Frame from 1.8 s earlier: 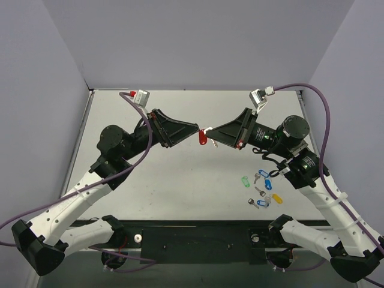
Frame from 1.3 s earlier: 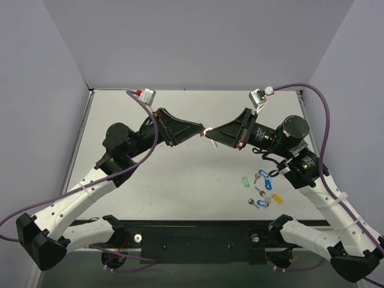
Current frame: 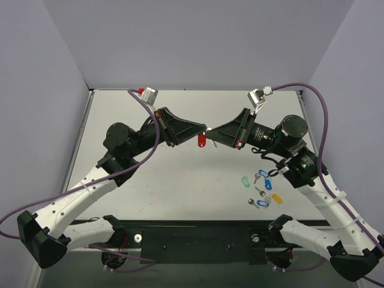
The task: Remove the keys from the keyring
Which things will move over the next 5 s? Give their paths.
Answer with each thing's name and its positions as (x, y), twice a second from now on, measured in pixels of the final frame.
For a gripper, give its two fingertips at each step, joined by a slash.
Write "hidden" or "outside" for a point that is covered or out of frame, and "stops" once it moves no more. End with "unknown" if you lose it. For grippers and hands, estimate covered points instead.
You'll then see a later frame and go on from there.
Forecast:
red key tag: (202, 140) (200, 143) (201, 147) (202, 144) (201, 144) (200, 144) (201, 143) (200, 144) (199, 146) (200, 150) (200, 153)
silver key: (212, 140) (213, 145) (214, 149) (213, 148) (212, 147) (211, 148) (211, 148) stops
thin metal keyring: (205, 130) (206, 134) (206, 139) (205, 137) (204, 136) (203, 137) (203, 137) (202, 138) (202, 139) (202, 142) (202, 144)
robot's left gripper: (206, 126)/(206, 126) (207, 131)/(207, 131) (207, 135)/(209, 136) (203, 134)/(206, 137) (199, 136)/(201, 137) (199, 133)/(200, 134) (200, 133)/(200, 133) (200, 134)/(200, 134) (199, 137)/(199, 137) (200, 144)/(200, 144) (200, 144)/(200, 144)
robot's right gripper: (205, 133)/(205, 133) (206, 137)/(206, 137) (206, 142)/(206, 142) (205, 140)/(205, 141) (204, 140)/(205, 140) (203, 140)/(204, 141) (203, 141)/(203, 141) stops

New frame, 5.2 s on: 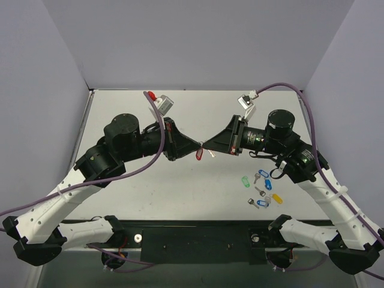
red key tag: (199, 154) (201, 160) (202, 167) (201, 169) (195, 163) (190, 157) (188, 154) (187, 154) (188, 153) (192, 148) (193, 149)
silver key: (210, 151) (211, 159) (211, 168) (210, 169) (207, 163) (204, 158) (202, 155) (201, 154) (200, 155) (201, 155) (201, 158)
thin metal keyring: (202, 145) (202, 153) (203, 161) (201, 162) (197, 156) (193, 149) (190, 146) (190, 145) (190, 146) stops
robot's left gripper: (200, 146)/(200, 146) (201, 160)/(201, 160) (203, 166)/(203, 166) (200, 163)/(200, 163) (181, 150)/(186, 153) (188, 149)/(187, 153) (184, 144)/(180, 151) (186, 143)/(183, 147) (187, 143)/(185, 146) (189, 146)/(189, 146) (190, 145)/(190, 145)
robot's right gripper: (203, 145)/(203, 145) (203, 158)/(204, 158) (203, 168)/(204, 167) (202, 167)/(203, 166) (199, 164)/(199, 164) (194, 152)/(194, 152) (192, 149)/(193, 149) (192, 149)/(192, 148) (192, 149)/(192, 149) (192, 150)/(192, 150) (192, 152)/(192, 152)

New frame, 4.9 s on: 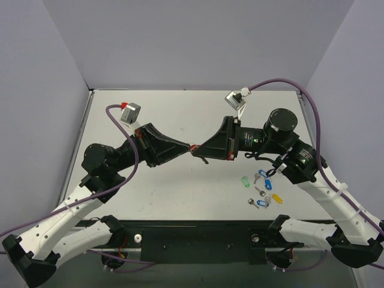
red key tag: (194, 148) (189, 156) (192, 154) (191, 170) (193, 180) (194, 178) (193, 176) (191, 176) (189, 177) stops
silver key: (202, 158) (200, 160) (201, 163) (205, 175) (206, 181) (206, 181) (205, 181) (203, 180) (202, 180) stops
thin metal keyring: (191, 148) (191, 150) (193, 153) (194, 165) (195, 172) (195, 172) (193, 171) (193, 171) stops
robot's left gripper: (190, 146)/(190, 146) (189, 143)/(189, 143) (180, 145)/(181, 153) (188, 146)/(191, 155) (192, 158)/(191, 166) (192, 162)/(192, 168) (188, 166)/(187, 171) (185, 160)/(184, 166) (189, 161)/(187, 166) (191, 167)/(191, 170) (191, 164)/(190, 166)
robot's right gripper: (193, 152)/(193, 152) (190, 151)/(190, 151) (193, 158)/(193, 158) (196, 174)/(196, 173) (197, 179)/(197, 178) (196, 179)/(197, 178) (195, 180)/(195, 179) (196, 181)/(196, 180) (192, 178)/(192, 177) (191, 175)/(191, 174) (191, 174)/(191, 173)

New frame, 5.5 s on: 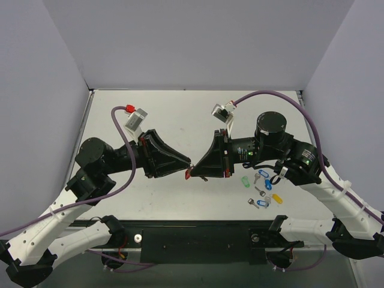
red key tag: (188, 173) (188, 172) (188, 171) (185, 170) (183, 169) (184, 168) (189, 171) (192, 178) (197, 181) hidden (179, 171)
silver key: (200, 176) (200, 176) (200, 176) (197, 171) (197, 165) (197, 164) (201, 168) (202, 169) (200, 167) hidden hidden
thin metal keyring: (191, 167) (191, 167) (191, 165) (188, 162) (187, 160) (187, 160) (191, 165) (194, 168) (191, 164) (193, 164) (200, 151)
robot's left gripper: (190, 160)/(190, 163) (189, 161)/(189, 162) (188, 161)/(188, 161) (186, 159)/(186, 159) (186, 161)/(186, 161) (187, 161)/(187, 161) (192, 169)/(192, 169) (198, 175)/(198, 175) (204, 175)/(204, 175) (196, 177)/(196, 177) (182, 163)/(182, 163)
robot's right gripper: (190, 173)/(191, 172) (191, 173)/(191, 172) (190, 172)/(190, 171) (188, 167)/(188, 166) (187, 159)/(188, 159) (187, 159)/(188, 159) (192, 166)/(192, 165) (194, 169)/(194, 168) (191, 167)/(191, 166) (193, 166)/(193, 165) (200, 149)/(200, 148)

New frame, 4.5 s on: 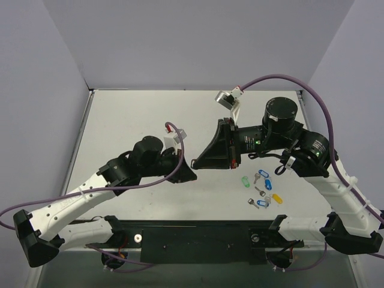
red key tag: hidden (178, 170) (160, 163) (154, 162) hidden (145, 172) hidden (176, 161) (218, 157) (256, 158) (262, 168)
thin metal keyring: (193, 164) (201, 150) (216, 143) (226, 143) hidden hidden (262, 199) stops
robot's left gripper: (196, 177)/(196, 177) (181, 163)/(181, 163) (163, 158)/(163, 158) (151, 160)/(151, 160) (146, 166)/(146, 166) (145, 164)/(145, 164) (151, 164)/(151, 164) (178, 157)/(178, 157) (222, 150)/(222, 150) (264, 153)/(264, 153) (266, 159)/(277, 158)
robot's right gripper: (193, 165)/(193, 164) (200, 149)/(201, 148) (215, 143)/(216, 142) (235, 147)/(237, 147) (256, 162)/(257, 163) (258, 171)/(265, 174) (254, 168)/(275, 176) (256, 146)/(277, 157) (267, 128)/(281, 146) (270, 124)/(282, 143) (271, 124)/(282, 142)

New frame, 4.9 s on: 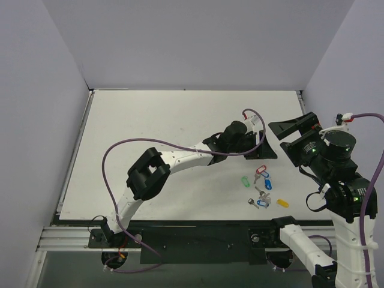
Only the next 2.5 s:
red key tag: (261, 169) (265, 162) stops
robot's left gripper: (265, 158)/(276, 157) (261, 158)/(274, 159) (204, 146)/(217, 146) (152, 152)/(169, 154) (119, 160)/(140, 159) (99, 156)/(118, 149)
robot's right gripper: (271, 124)/(282, 142) (270, 123)/(282, 141) (260, 123)/(274, 139) (253, 128)/(269, 141) (252, 141)/(269, 152) (252, 145)/(270, 155)

